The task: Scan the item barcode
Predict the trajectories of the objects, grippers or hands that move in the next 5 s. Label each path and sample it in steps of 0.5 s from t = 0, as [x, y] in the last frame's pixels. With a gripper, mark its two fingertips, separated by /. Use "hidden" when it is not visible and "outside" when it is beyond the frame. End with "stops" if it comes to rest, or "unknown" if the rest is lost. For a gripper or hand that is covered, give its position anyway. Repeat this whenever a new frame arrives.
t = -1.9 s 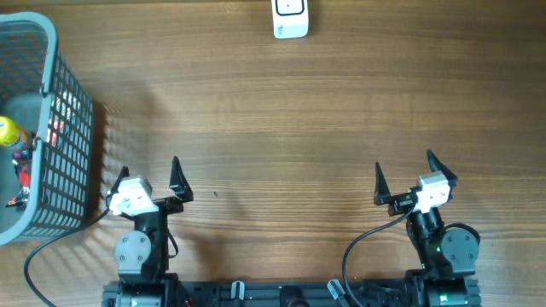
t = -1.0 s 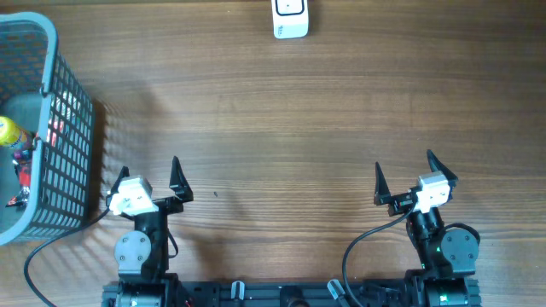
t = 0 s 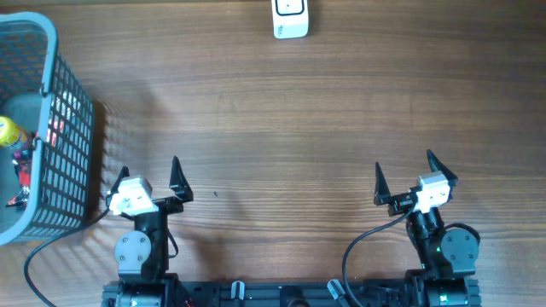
robot's left gripper: [128, 168]/[172, 159] [128, 168]/[172, 159] [135, 166]/[180, 160] [136, 163]/[182, 159] [123, 149]/[173, 147] [115, 105]/[167, 98] [92, 93]/[148, 84] outside outside outside [3, 163]/[9, 123]

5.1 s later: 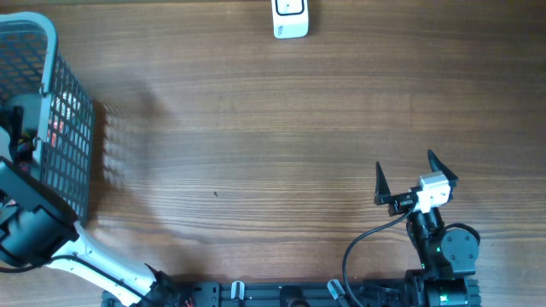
yellow gum bottle: [13, 134] hidden hidden [14, 135] [14, 135] hidden hidden hidden hidden [4, 28] [116, 19]
robot's left gripper: [3, 163]/[9, 123] [4, 153]/[7, 131] [2, 152]/[5, 131] outside outside [0, 149]/[3, 125] [1, 147]/[4, 129] outside outside outside [122, 12]/outside

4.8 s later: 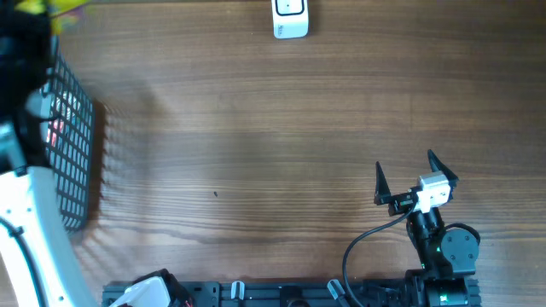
yellow gum bottle: [56, 9] [206, 34] [235, 94] [226, 110] [241, 115] stops
robot's left gripper: [50, 14]/outside [191, 40]/[202, 23] [218, 89]/[231, 77] [213, 104]/[226, 94] [230, 107]/[251, 108] [223, 105]/[260, 115] [212, 72]/[258, 81] outside outside [6, 191]/[12, 149] [7, 167]/[43, 139]

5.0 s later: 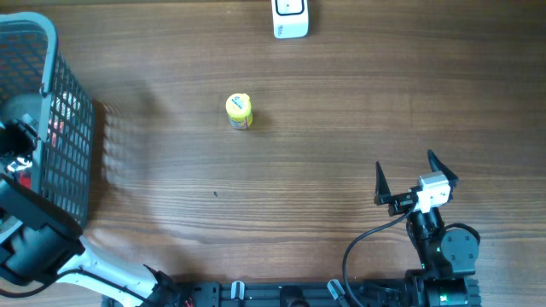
black and red snack packet: [23, 182] [23, 182] [23, 182] [23, 182] [23, 182] [23, 182] [24, 167] [25, 143] [26, 124] hidden hidden
small red and white pack: [55, 130] [55, 130] [55, 130] [55, 130] [55, 130] [55, 130] [60, 131] [66, 132] [72, 133] stops
robot's left gripper: [7, 167]/[43, 139] [8, 184]/[47, 158] [12, 188]/[54, 167] outside/[41, 174] [15, 191]/[42, 178] [22, 181]/[30, 177] [30, 167]/[35, 164] [50, 140]/[56, 138] [12, 112]/[18, 110] outside [29, 11]/[34, 9]

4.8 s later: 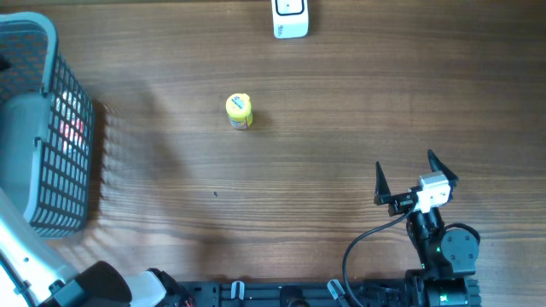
black and red snack packet: hidden hidden [285, 55] [300, 86] [291, 126] [285, 140] stops
robot's left gripper: outside outside [271, 49]/[275, 50] [303, 93]/[307, 94] [286, 129]/[290, 131] [264, 138]/[298, 151] [269, 112]/[309, 130] [41, 83]/[94, 50] outside [9, 153]/[25, 112] [38, 149]/[59, 115]

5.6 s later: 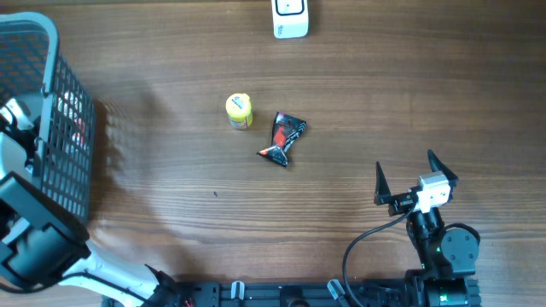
small red and white pack: [74, 133] [75, 134] [68, 143] [61, 151] [59, 151] [57, 152] hidden hidden hidden [231, 95] [251, 163]
robot's left gripper: [47, 151]/[75, 125] [49, 155]/[79, 130] [39, 172]/[66, 140] [29, 178]/[52, 143] [20, 160]/[48, 126] [26, 163]/[61, 136] [47, 159]/[61, 149] [29, 143]/[43, 131] [10, 30]/[31, 19] [239, 110]/[257, 112] [231, 167]/[265, 179]

